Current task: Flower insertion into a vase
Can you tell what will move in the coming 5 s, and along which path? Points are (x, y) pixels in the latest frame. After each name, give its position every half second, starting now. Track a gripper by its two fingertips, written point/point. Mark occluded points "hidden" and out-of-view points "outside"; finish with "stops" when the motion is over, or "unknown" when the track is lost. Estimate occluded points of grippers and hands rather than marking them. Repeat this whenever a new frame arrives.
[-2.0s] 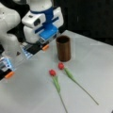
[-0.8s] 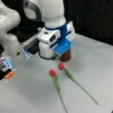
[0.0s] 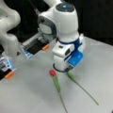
red tulip with green stem: (77, 82) (77, 82) (77, 82) (77, 82) (77, 82) (77, 82) (76, 83) (76, 83) (76, 81) (74, 74) (68, 63)
gripper: (68, 70)/(77, 60) (68, 73)/(77, 63) (70, 79)/(78, 69) (72, 84)/(80, 74) (74, 87)/(82, 77) (75, 87)/(82, 79) (77, 86)/(80, 83) (78, 86)/(79, 85) (78, 83)/(79, 83) (76, 77)/(77, 76) (71, 64)/(71, 64)

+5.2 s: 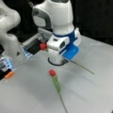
red tulip with green stem: (66, 58) (58, 48) (50, 37) (45, 31) (40, 27) (35, 20) (37, 17) (40, 16) (44, 15) (43, 15) (43, 14)
gripper: (68, 60)/(68, 60) (60, 50)/(61, 50) (54, 41)/(54, 40) (44, 33)/(45, 33) (42, 30)/(43, 30) (37, 21)/(38, 20) (36, 19)/(37, 19) (43, 17)/(44, 17) (46, 17)/(47, 16) (44, 17)/(44, 17) (41, 16)/(41, 16)

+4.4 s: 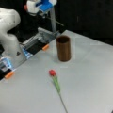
red tulip with green stem: (43, 15) (43, 14) (42, 14) (44, 12) (43, 12) (43, 13) (46, 14) (49, 17) (50, 21) (53, 24) (54, 27)
gripper: (45, 17)/(45, 17) (41, 17)/(41, 16) (44, 17)/(45, 16) (47, 15)/(47, 15) (45, 15)/(45, 14) (45, 15)/(45, 15) (48, 17)/(49, 17) (50, 18)/(51, 18) (51, 23)/(52, 23) (55, 27)/(55, 27) (56, 31)/(57, 31)

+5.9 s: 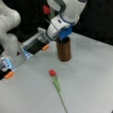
gripper: (56, 34)/(62, 31) (55, 36)/(66, 30) (59, 36)/(70, 30) (55, 40)/(67, 33) (47, 53)/(60, 45) (44, 67)/(57, 58) (49, 77)/(61, 68) (49, 84)/(61, 74) (51, 92)/(62, 82) (55, 97)/(65, 87) (56, 101)/(66, 90)

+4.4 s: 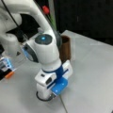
red tulip with green stem: (59, 91) (59, 91) (59, 91) (60, 93) (61, 94) (61, 89) (61, 85) (61, 74) (58, 55) (55, 41) (51, 28)
gripper: (54, 96)/(65, 85) (56, 100)/(66, 90) (56, 101)/(66, 90) (57, 100)/(65, 91) (61, 96)/(62, 95) (62, 94)/(63, 94) (61, 86)/(62, 85) (61, 76)/(62, 76) (59, 57)/(59, 57) (57, 37)/(57, 37) (53, 25)/(53, 25)

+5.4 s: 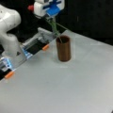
red tulip with green stem: (48, 18) (46, 17) (45, 16) (44, 16) (44, 15) (44, 14) (45, 15) (46, 17) (47, 19) (49, 22) (50, 25)
gripper: (50, 20)/(50, 20) (48, 18)/(49, 17) (47, 19)/(48, 18) (44, 20)/(44, 19) (43, 20)/(44, 20) (44, 18)/(44, 18) (45, 18)/(46, 18) (46, 19)/(46, 18) (48, 21)/(48, 21) (51, 27)/(52, 27) (53, 30)/(54, 30)

